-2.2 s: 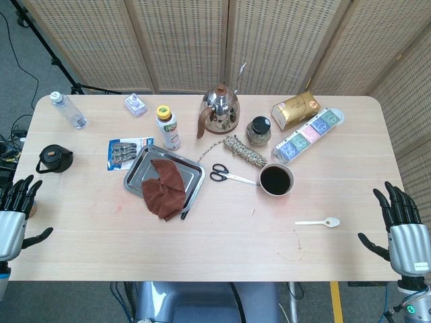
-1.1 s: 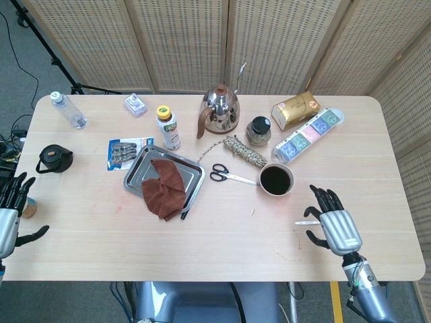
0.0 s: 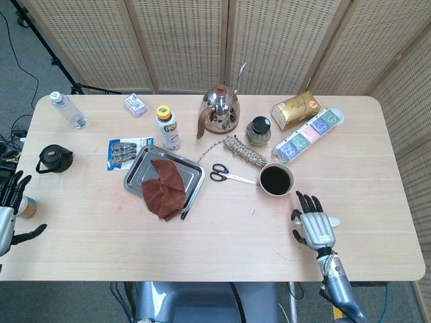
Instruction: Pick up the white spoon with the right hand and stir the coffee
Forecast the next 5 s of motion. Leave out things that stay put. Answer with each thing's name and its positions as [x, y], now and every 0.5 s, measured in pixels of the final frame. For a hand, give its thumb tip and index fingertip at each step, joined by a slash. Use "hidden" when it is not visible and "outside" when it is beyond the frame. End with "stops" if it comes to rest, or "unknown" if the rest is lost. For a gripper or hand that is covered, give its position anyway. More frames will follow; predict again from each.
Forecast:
white plastic spoon: [319, 222] [319, 222] [319, 222] [319, 222] [319, 222] [319, 222] [319, 223] [319, 223] [317, 221] [312, 207] [291, 189]
right robot hand: [294, 230]/[292, 219] [296, 228]/[295, 218] [297, 228]/[296, 218] [297, 228]/[296, 219] [299, 228]/[298, 219] [300, 228]/[299, 219] [301, 227]/[301, 222] [302, 227]/[302, 223] [302, 224]/[302, 219] [300, 208]/[301, 204] [280, 189]/[282, 184]

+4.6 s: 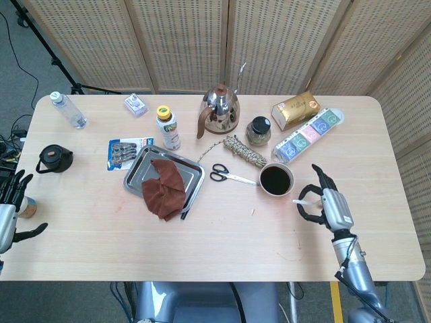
white plastic spoon: [310, 204] [286, 186] [266, 174] [257, 173] [258, 173] [265, 172] [270, 174] [276, 174] [278, 181] [274, 176] [276, 172]
right robot hand: [299, 205]/[300, 200] [276, 186]/[277, 181] [257, 173]/[258, 168] [248, 171]/[249, 166] [250, 171]/[251, 166] [257, 171]/[258, 165] [262, 172]/[264, 166] [268, 171]/[270, 166] [272, 179]/[274, 174] [267, 174]/[269, 169] [269, 169]/[270, 164]

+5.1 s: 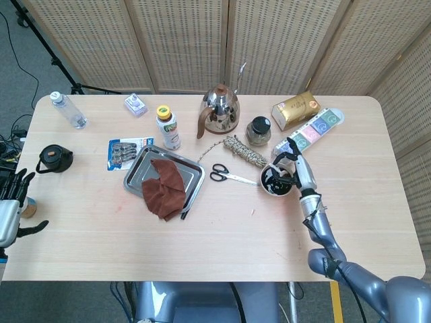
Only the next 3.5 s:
white plastic spoon: [279, 172] [285, 181] [269, 180] [282, 177] [282, 184] [273, 178] [277, 180] [271, 182]
right robot hand: [272, 169]/[274, 164] [279, 178]/[281, 174] [262, 177]/[264, 172] [276, 173]/[278, 169] [276, 182]/[278, 177] [265, 178]/[268, 169] [276, 187]/[280, 157] [286, 188]/[291, 148]

